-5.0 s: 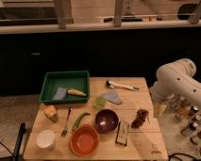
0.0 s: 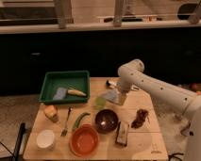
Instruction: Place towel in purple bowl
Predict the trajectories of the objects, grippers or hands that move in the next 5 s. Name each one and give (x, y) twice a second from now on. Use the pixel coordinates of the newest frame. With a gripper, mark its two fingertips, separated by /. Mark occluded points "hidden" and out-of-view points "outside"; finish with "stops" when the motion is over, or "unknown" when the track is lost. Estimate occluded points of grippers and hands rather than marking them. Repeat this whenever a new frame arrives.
robot's right gripper: (120, 106)/(117, 88) (118, 105)/(116, 88) (116, 104)/(115, 87) (116, 104)/(115, 87) (116, 104)/(116, 88) (117, 104)/(112, 88) (117, 105)/(110, 90) (116, 104)/(112, 96) (114, 100)/(114, 99) (115, 100)/(115, 99) (118, 96)/(117, 95)

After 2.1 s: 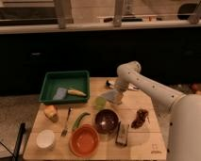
gray towel: (112, 97) (111, 97) (112, 97) (112, 97) (113, 97) (113, 96) (113, 95) (113, 97) (113, 99) (113, 101) (112, 103)
robot's right gripper: (117, 104)/(115, 88) (117, 104)/(112, 88) (117, 105)/(111, 91) (115, 103)/(112, 96) (115, 100)/(114, 99) (116, 100)/(115, 99) (118, 96)/(118, 95) (120, 93)/(119, 92) (123, 91)/(122, 90) (123, 92)/(123, 90) (124, 94)/(123, 93)

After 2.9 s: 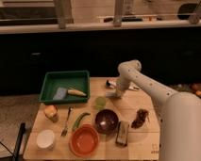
gray towel: (113, 95) (113, 97) (113, 99) (113, 101) (112, 103) (112, 105) (112, 107) (112, 109) (112, 111) (111, 113) (111, 115)
robot's right gripper: (118, 96)/(117, 95) (119, 94)/(119, 93) (123, 91)/(122, 90) (123, 91)/(123, 90) (124, 93)/(123, 92) (123, 96)/(122, 94) (122, 99)/(121, 98) (121, 104)/(120, 103) (119, 110)/(118, 109) (119, 112)/(118, 111) (117, 113)/(116, 112)

